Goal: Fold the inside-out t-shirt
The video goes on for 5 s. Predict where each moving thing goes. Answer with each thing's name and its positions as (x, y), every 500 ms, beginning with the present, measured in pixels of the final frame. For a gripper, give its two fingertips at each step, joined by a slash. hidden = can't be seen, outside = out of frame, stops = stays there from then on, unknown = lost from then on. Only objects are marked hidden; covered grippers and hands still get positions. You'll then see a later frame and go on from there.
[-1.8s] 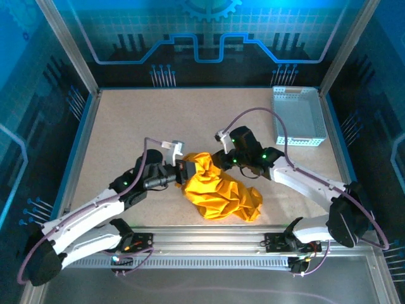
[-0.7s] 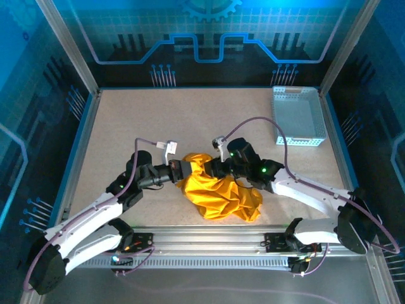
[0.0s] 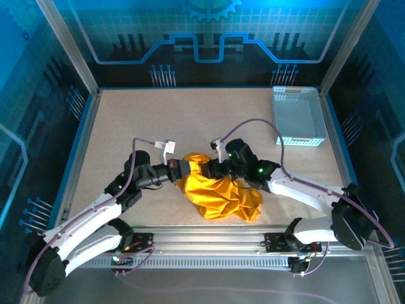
orange t-shirt: (219, 189) (219, 188) (219, 187) (219, 187) (220, 188) (220, 188) (220, 188) (222, 187) (225, 186) (226, 184) (225, 182)
robot's left gripper: (195, 164)/(195, 164) (193, 165)/(193, 165) (191, 156)/(191, 156) (190, 160)/(199, 162) (205, 170)/(213, 174) (213, 171)/(216, 173) (214, 171)/(215, 172) (199, 156)/(199, 156) (224, 163)/(224, 163) (197, 161)/(208, 163) (180, 168)/(191, 166)
robot's right gripper: (201, 168)/(206, 166) (207, 165)/(207, 165) (219, 159)/(219, 159) (230, 162)/(230, 162) (229, 160)/(229, 160) (229, 161)/(229, 161) (230, 160)/(230, 160) (238, 156)/(238, 156) (241, 148)/(241, 148) (271, 161)/(271, 161) (272, 159)/(272, 159)

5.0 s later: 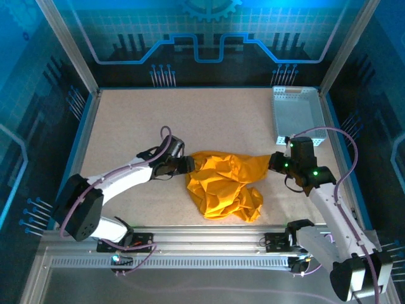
orange t-shirt: (225, 182) (225, 182) (214, 163) (207, 159) (208, 174) stops
robot's left gripper: (180, 168)/(191, 166) (188, 168)/(189, 168) (174, 135)/(174, 135) (105, 105)/(105, 105) (228, 167)/(232, 168) (197, 171)/(214, 177) (189, 185)/(203, 192) (196, 182)/(197, 182) (187, 172)/(187, 172) (185, 178)/(185, 178) (185, 176)/(185, 176)
robot's right gripper: (272, 159)/(272, 159) (271, 160)/(271, 160) (270, 136)/(270, 136) (257, 111)/(257, 111) (269, 166)/(275, 167) (250, 161)/(264, 162) (238, 171)/(253, 169) (235, 170)/(250, 168) (211, 185)/(221, 181) (202, 179)/(210, 176) (204, 179)/(214, 172)

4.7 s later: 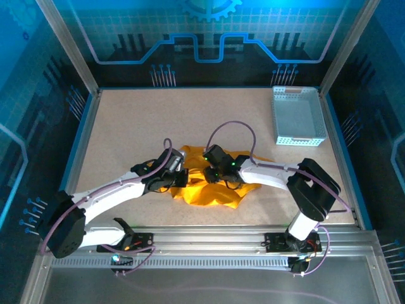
robot's left gripper: (185, 178)/(185, 178) (185, 176)/(185, 176) (185, 175)/(185, 175) (180, 171)/(180, 171) (181, 171)/(181, 171) (182, 171)/(182, 171) (182, 173)/(183, 173) (182, 172)/(182, 172) (179, 168)/(182, 168) (174, 166)/(180, 166) (171, 170)/(179, 170)
robot's right gripper: (208, 174)/(215, 171) (208, 181)/(215, 175) (218, 159)/(218, 159) (210, 157)/(218, 152) (200, 171)/(207, 167) (203, 169)/(209, 166) (196, 164)/(203, 161) (198, 163)/(198, 163) (203, 158)/(203, 158) (195, 172)/(200, 170) (192, 170)/(199, 167)

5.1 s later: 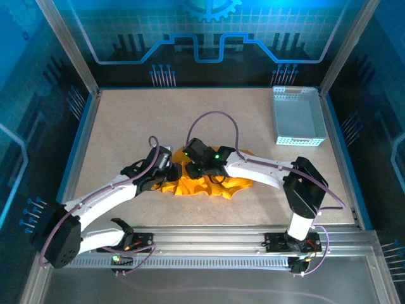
orange t-shirt: (208, 171) (208, 170) (209, 170) (210, 170) (210, 170) (208, 170) (206, 170) (204, 170) (203, 158) (203, 158) (204, 165)
robot's left gripper: (171, 170)/(179, 170) (170, 168)/(178, 168) (181, 167)/(190, 171) (190, 168)/(196, 171) (190, 167)/(190, 167) (161, 162)/(161, 162) (157, 163)/(157, 163) (147, 159)/(147, 158) (93, 116)/(93, 116) (106, 94)/(106, 94) (144, 127)/(144, 127)
robot's right gripper: (191, 170)/(198, 167) (193, 168)/(193, 168) (191, 157)/(191, 157) (190, 160)/(190, 160) (190, 159)/(194, 159) (254, 161)/(264, 163) (265, 169)/(273, 172) (274, 164)/(274, 164) (324, 112)/(324, 112) (319, 116)/(319, 116) (289, 137)/(289, 137)

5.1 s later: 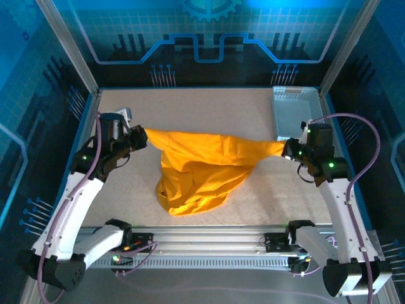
robot's left gripper: (143, 133)/(143, 133) (131, 178)/(131, 178) (127, 135)/(127, 135) (132, 143)/(132, 143) (128, 144)/(143, 135) (161, 160)/(173, 155) (162, 153)/(171, 148) (163, 148)/(170, 145) (158, 150)/(166, 145) (157, 151)/(164, 146) (155, 154)/(162, 150)
robot's right gripper: (288, 145)/(288, 145) (286, 170)/(287, 171) (286, 134)/(286, 134) (270, 132)/(279, 134) (237, 151)/(248, 147) (239, 160)/(251, 158) (246, 158)/(258, 157) (250, 157)/(262, 157) (247, 156)/(259, 157) (246, 153)/(256, 154) (245, 153)/(256, 154)

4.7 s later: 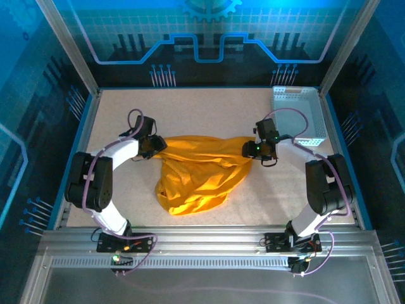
orange t-shirt: (202, 168) (202, 168) (202, 167) (198, 159) (194, 153) (189, 148) (185, 143) (172, 133) (156, 120) (128, 132) (159, 158)
robot's left gripper: (154, 152)/(162, 147) (156, 154)/(162, 151) (159, 146)/(159, 146) (150, 132)/(150, 132) (107, 90)/(107, 90) (132, 103)/(133, 103) (130, 101)/(130, 101) (92, 85)/(92, 84) (109, 91)/(109, 91) (32, 63)/(33, 63) (174, 76)/(174, 76)
robot's right gripper: (245, 153)/(256, 154) (246, 153)/(255, 154) (249, 149)/(250, 149) (257, 136)/(257, 136) (276, 90)/(276, 90) (248, 107)/(248, 107) (245, 112)/(245, 112) (271, 93)/(271, 93) (237, 101)/(237, 101) (179, 133)/(179, 133) (224, 165)/(224, 165)

